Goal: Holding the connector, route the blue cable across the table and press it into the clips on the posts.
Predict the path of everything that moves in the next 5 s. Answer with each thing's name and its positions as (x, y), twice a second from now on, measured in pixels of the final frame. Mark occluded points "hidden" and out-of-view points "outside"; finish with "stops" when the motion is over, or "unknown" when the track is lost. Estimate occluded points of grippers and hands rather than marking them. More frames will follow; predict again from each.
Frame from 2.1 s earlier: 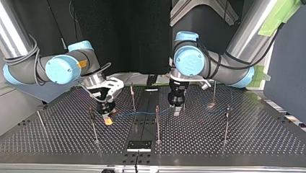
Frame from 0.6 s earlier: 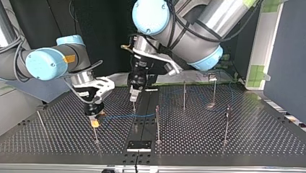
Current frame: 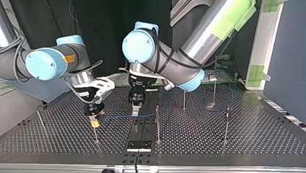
robot's left gripper: (135, 111) (138, 120) (139, 125) (139, 122) (140, 108) (145, 98) (146, 86) (149, 77) (143, 80) (142, 86) (144, 94)
robot's right gripper: (100, 119) (100, 119) (100, 119) (101, 119) (105, 113) (110, 98) (110, 88) (108, 81) (108, 79) (107, 80) (102, 84)

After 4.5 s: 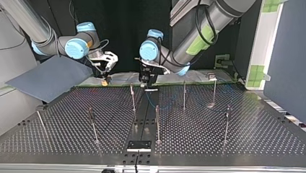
blue cable with connector: (171, 93) (171, 94) (171, 95) (170, 96) (170, 96) (170, 96) (168, 96) stops
robot's left gripper: (142, 86) (144, 94) (147, 100) (144, 95) (148, 90) (139, 86) (129, 79) (123, 80) (122, 79) (119, 85) (121, 90)
robot's right gripper: (107, 80) (102, 84) (101, 90) (104, 95) (102, 94) (101, 93) (98, 94) (95, 94) stops

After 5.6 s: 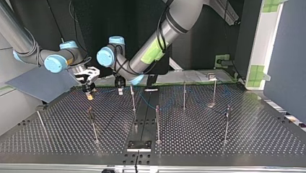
blue cable with connector: (166, 97) (164, 98) (162, 99) (159, 99) (155, 100) (150, 100) (148, 100) stops
robot's left gripper: (121, 91) (121, 92) (120, 91) (113, 95) (104, 94) (104, 99) (105, 111) (106, 113) (99, 105) (103, 110) (106, 120)
robot's right gripper: (93, 95) (92, 97) (91, 98) (82, 106) (75, 107) (62, 111) (61, 111) (61, 113) (62, 113) (62, 113) (64, 112)

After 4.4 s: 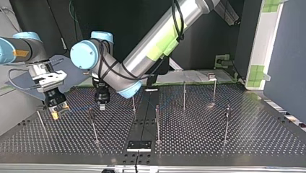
robot's left gripper: (103, 109) (105, 119) stops

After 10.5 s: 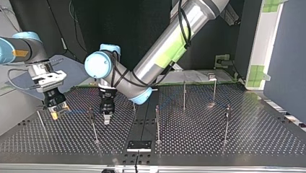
robot's left gripper: (106, 120) (106, 120) (106, 120) (106, 120) (106, 120) (109, 121) (110, 120) (112, 119) stops

